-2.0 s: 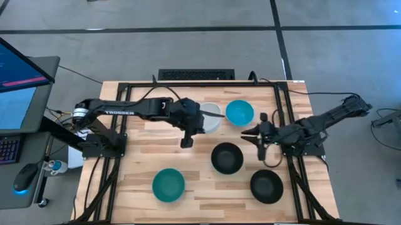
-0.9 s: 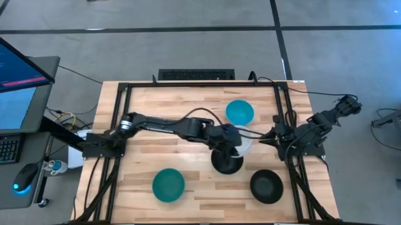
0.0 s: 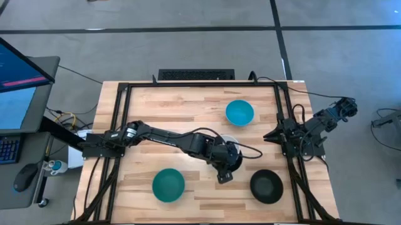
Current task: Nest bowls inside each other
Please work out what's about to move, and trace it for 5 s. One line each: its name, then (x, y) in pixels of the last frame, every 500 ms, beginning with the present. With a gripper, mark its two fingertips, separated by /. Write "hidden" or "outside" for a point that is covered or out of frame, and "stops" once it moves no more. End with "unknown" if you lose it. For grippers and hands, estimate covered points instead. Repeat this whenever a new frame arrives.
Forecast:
black bowl: (227, 158) (228, 159) (223, 154) (219, 152) stops
robot's left gripper: (229, 163)/(229, 163) (234, 172)/(234, 172) (228, 165)/(228, 165) (224, 163)/(224, 163) (225, 164)/(225, 164) (229, 163)/(229, 165) (234, 154)/(235, 159) (232, 122)/(233, 126) (230, 116)/(231, 119) (228, 122)/(228, 125) (228, 123)/(228, 126)
robot's right gripper: (264, 140)/(263, 137) (264, 140)/(263, 137) (264, 140)/(263, 137) (264, 140)/(263, 137) (264, 139)/(263, 137) (264, 140)/(263, 137) (264, 140)/(263, 137) (262, 134)/(262, 131) (256, 130)/(257, 127) (252, 129)/(254, 126) (251, 129)/(253, 126)

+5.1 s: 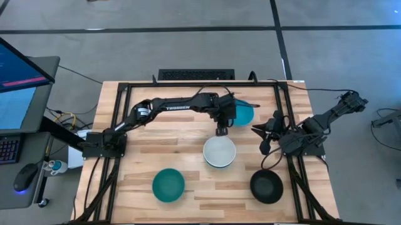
blue bowl: (239, 112) (239, 112) (239, 112) (239, 112) (239, 112) (238, 112) (234, 112) (232, 111) (237, 109) (233, 119) (227, 134)
robot's left gripper: (229, 122)/(229, 125) (232, 116)/(231, 119) (230, 119)/(229, 122) (231, 117)/(230, 120) (231, 118)/(230, 121) (229, 120)/(229, 122) (229, 120)/(227, 123) (235, 121)/(235, 122) (230, 121)/(230, 122) (228, 124)/(228, 124) (221, 147)/(221, 147)
robot's right gripper: (251, 129)/(253, 126) (251, 129)/(252, 126) (250, 129)/(251, 126) (250, 128)/(251, 126) (250, 128)/(251, 126) (250, 128)/(251, 126) (250, 128)/(251, 126) (250, 128)/(251, 126) (251, 128)/(252, 126) (257, 130)/(258, 128) (260, 131)/(261, 128)

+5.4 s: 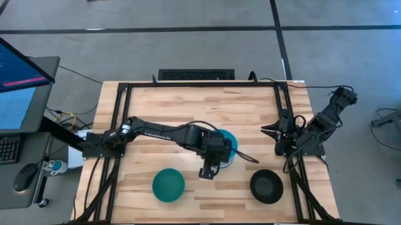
robot's left gripper: (219, 161)/(219, 161) (225, 161)/(225, 161) (224, 163)/(224, 164) (226, 156)/(226, 161) (231, 153)/(232, 157) (212, 157)/(214, 162) (198, 138)/(202, 142) (194, 137)/(198, 141) (192, 138)/(196, 142) (203, 148)/(205, 153) (211, 168)/(212, 174)
robot's right gripper: (261, 131)/(261, 128) (261, 135)/(261, 132) (261, 137)/(262, 133) (261, 137)/(262, 134) (262, 136)/(263, 133) (266, 151)/(265, 147) (270, 163)/(268, 160) (271, 169)/(269, 166) (265, 174)/(264, 171) (255, 176)/(254, 173) (252, 179)/(251, 176)

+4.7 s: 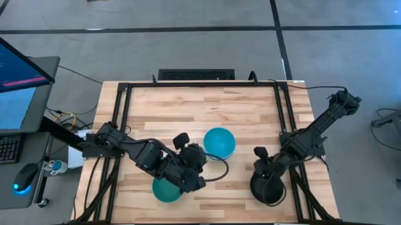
robot's left gripper: (204, 155)/(207, 160) (216, 175)/(217, 182) (230, 182)/(231, 188) (230, 179)/(231, 185) (231, 176)/(232, 182) stops
robot's right gripper: (255, 177)/(254, 174) (252, 180)/(251, 176) (259, 183)/(257, 180) (259, 176)/(257, 173) (262, 172)/(260, 169) (260, 171)/(258, 168) (259, 171)/(258, 168) (260, 173)/(259, 170) (258, 176)/(257, 173) stops

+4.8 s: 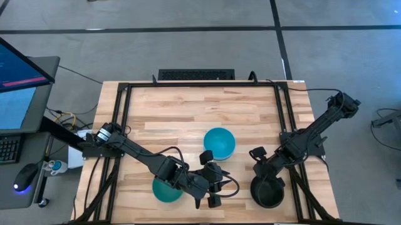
white bowl: (219, 145) (219, 145) (219, 145) (219, 145) (219, 145) (219, 145) (219, 145) (219, 145) (219, 146) (217, 150) (217, 156)
blue bowl: (219, 143) (219, 143) (219, 143) (219, 143) (219, 143) (219, 143) (219, 143) (219, 143) (220, 144) (217, 148) (217, 154)
black bowl: (267, 191) (267, 192) (266, 193) (263, 184) (251, 161) (231, 144) (224, 141) (223, 139) (224, 141) (219, 144) (219, 151)
robot's left gripper: (230, 174)/(231, 180) (230, 174)/(231, 180) (230, 174)/(232, 180) (211, 160)/(213, 166) (205, 164)/(206, 167) (202, 160)/(203, 162) (190, 151)/(190, 152) (177, 140)/(178, 142) (174, 139)/(174, 141) stops
robot's right gripper: (259, 176)/(257, 173) (258, 178)/(256, 175) (255, 182)/(254, 179) (253, 171)/(253, 170) (246, 146)/(246, 146) (230, 128)/(230, 127) (222, 126)/(222, 126) (223, 126)/(223, 126) (224, 128)/(224, 128) (220, 135)/(220, 133) (219, 139)/(220, 136)

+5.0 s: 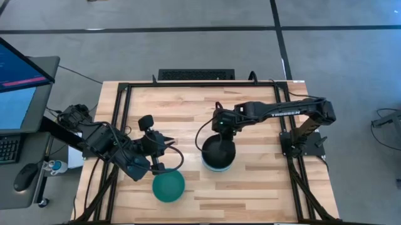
white bowl: (217, 156) (218, 160) (218, 163) (219, 165) (219, 167) (219, 169) (220, 172) (220, 175) (219, 178) stops
black bowl: (217, 157) (218, 161) (218, 164) (219, 166) (219, 168) (219, 171) (220, 173) (220, 176) (219, 179) stops
blue bowl: (217, 154) (218, 159) (218, 161) (219, 164) (220, 166) (219, 168) (220, 170) (221, 173) (220, 176) stops
black bowl: (219, 151) (219, 155) (220, 158) (221, 162) (221, 163) (220, 165) (221, 168) (222, 171) (221, 174) stops
robot's left gripper: (174, 139)/(174, 141) (174, 139)/(174, 141) (174, 139)/(174, 141) (174, 139)/(174, 141) (174, 139)/(174, 141) (173, 139)/(174, 141) (173, 139)/(174, 141) (173, 137)/(174, 139) (175, 138)/(176, 140) (176, 144)/(176, 146) (188, 164)/(188, 165)
robot's right gripper: (219, 139)/(220, 136) (219, 142)/(219, 139) (219, 142)/(219, 142) (218, 147)/(218, 146) (218, 149)/(218, 148) (217, 152)/(217, 148) (217, 151)/(217, 150) (219, 156)/(219, 156) (218, 160)/(218, 158) (225, 167)/(224, 164) (238, 165)/(237, 162)

